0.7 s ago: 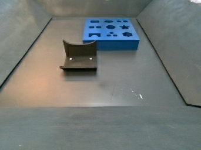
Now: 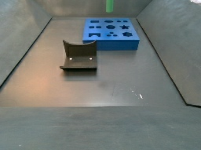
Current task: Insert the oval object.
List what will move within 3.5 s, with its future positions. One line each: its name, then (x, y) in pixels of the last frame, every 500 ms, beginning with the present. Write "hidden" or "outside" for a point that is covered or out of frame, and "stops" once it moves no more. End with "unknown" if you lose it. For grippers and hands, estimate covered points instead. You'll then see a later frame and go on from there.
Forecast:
green oval peg: (110, 6) (110, 7) (111, 9) (111, 10) (110, 10) stops

